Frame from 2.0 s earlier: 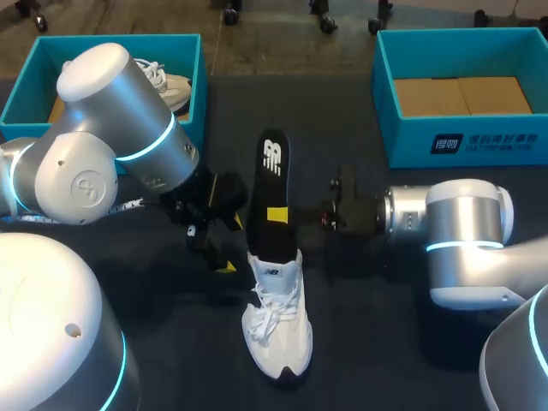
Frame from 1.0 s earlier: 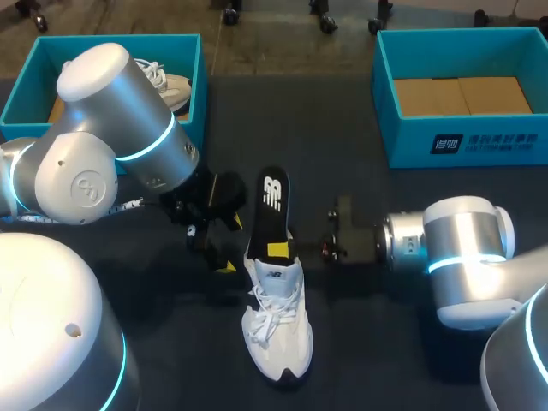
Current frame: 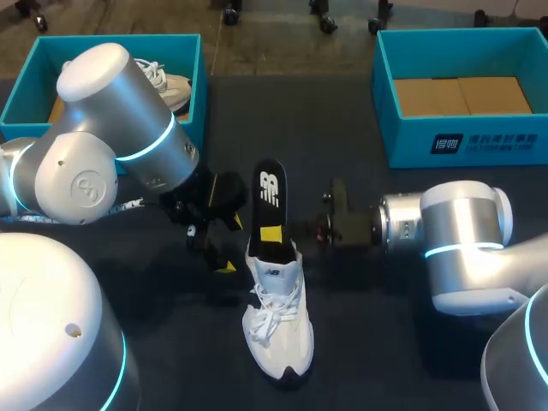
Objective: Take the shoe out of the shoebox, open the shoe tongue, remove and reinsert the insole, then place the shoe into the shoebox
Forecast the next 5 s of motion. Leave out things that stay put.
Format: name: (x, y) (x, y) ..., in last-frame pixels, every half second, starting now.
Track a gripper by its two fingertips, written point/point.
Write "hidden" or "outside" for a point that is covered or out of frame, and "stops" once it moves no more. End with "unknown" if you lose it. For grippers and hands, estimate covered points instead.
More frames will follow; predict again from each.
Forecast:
black insole: (271, 241) (272, 253) (272, 264) (272, 267) (273, 270) (274, 282) (274, 289) (275, 288) (277, 296) stops
robot's right gripper: (260, 234)/(262, 230) (265, 229)/(265, 229) (264, 254)/(265, 254) (259, 248)/(261, 245) (260, 231)/(260, 230) (264, 253)/(265, 253) (257, 252)/(260, 251) (259, 233)/(259, 233) (262, 253)/(263, 253) (258, 244)/(263, 243) (260, 238)/(261, 238)

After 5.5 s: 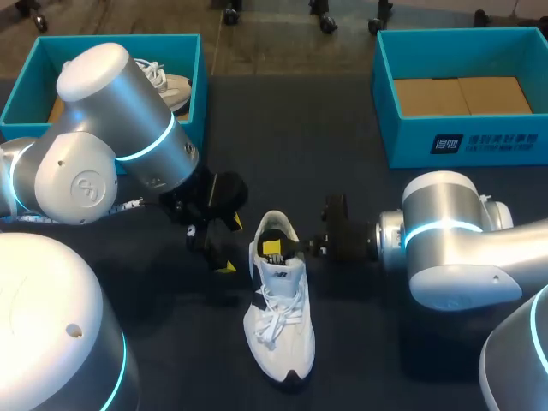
robot's left gripper: (236, 232)/(231, 269) (236, 232)/(231, 269) (236, 232)/(231, 269) (228, 219)/(220, 257) (200, 202)/(187, 239) (174, 171)/(157, 204) (144, 147)/(116, 178) (134, 142)/(100, 171) (116, 122)/(76, 145) (112, 121)/(71, 143) (109, 119)/(67, 141)
robot's right gripper: (263, 251)/(264, 251) (259, 242)/(266, 241) (263, 237)/(271, 234) (277, 225)/(284, 223) (304, 201)/(313, 203) (322, 180)/(333, 184) (315, 179)/(316, 179) (301, 183)/(301, 183) (267, 205)/(267, 205) (259, 219)/(259, 219) (254, 226)/(254, 226)

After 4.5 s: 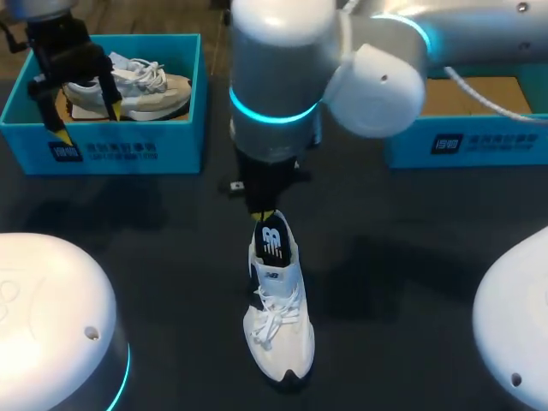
robot's right gripper: (259, 219)/(259, 219) (254, 226)/(254, 226) (262, 239)/(262, 239) (269, 253)/(269, 253) (271, 253)/(271, 253) (268, 236)/(268, 236) (268, 229)/(268, 229) (274, 235)/(274, 235) (272, 250)/(272, 250) (272, 243)/(272, 243) (279, 231)/(279, 231)

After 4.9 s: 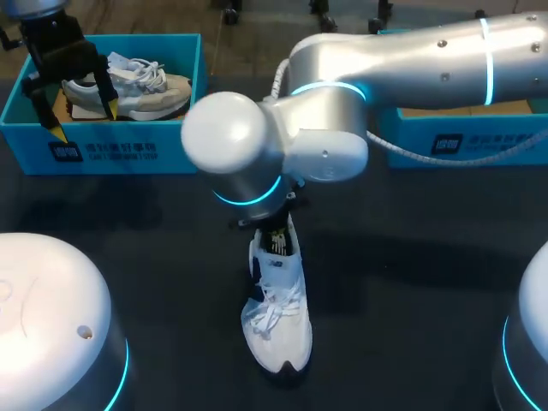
white sneaker: (277, 289) (259, 289) stops
black insole: (277, 289) (262, 289) stops
robot's right gripper: (278, 230)/(278, 230) (277, 238)/(277, 238) (272, 249)/(272, 249) (276, 229)/(276, 229) (273, 241)/(273, 241) (268, 249)/(268, 249) (274, 230)/(274, 230) (276, 224)/(276, 224) (267, 225)/(267, 225) (268, 236)/(280, 236) (268, 246)/(290, 245)

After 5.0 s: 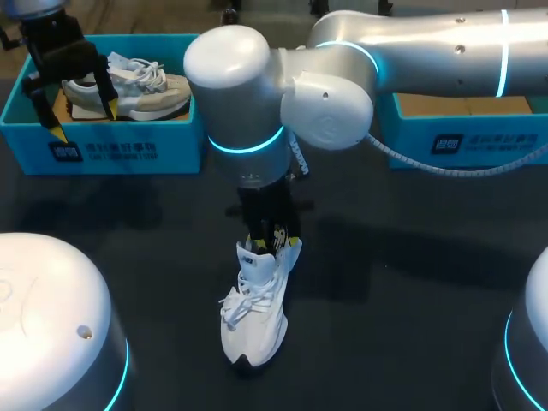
white sneaker: (260, 288) (260, 288) (259, 288) (270, 282) (281, 276) (292, 270) (292, 272) stops
black insole: (264, 288) (264, 288) (263, 288) (272, 281) (281, 275) (290, 269) stops
robot's right gripper: (268, 246)/(290, 245) (258, 254)/(301, 251) (274, 261)/(292, 261) (286, 249)/(288, 249) (288, 241)/(290, 240) (291, 239)/(293, 238) (294, 238)/(308, 236) (283, 222)/(297, 220) (277, 216)/(277, 216) (285, 212)/(285, 212) (281, 217)/(281, 217)

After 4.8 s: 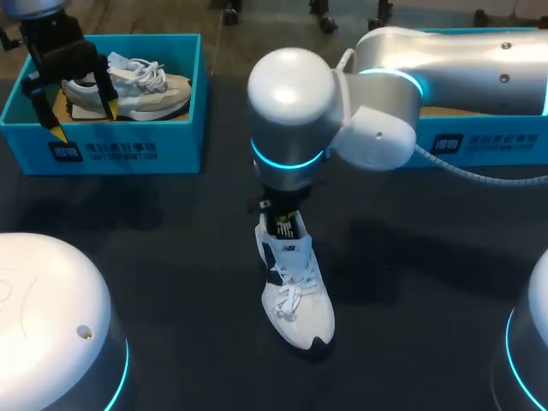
robot's right gripper: (284, 216)/(284, 216) (274, 219)/(274, 219) (287, 223)/(287, 223) (285, 223)/(285, 223) (292, 229)/(292, 229) (301, 234)/(301, 234) (296, 239)/(296, 239) (291, 241)/(291, 241) (293, 239)/(293, 239) (288, 206)/(288, 206) (285, 220)/(285, 220)

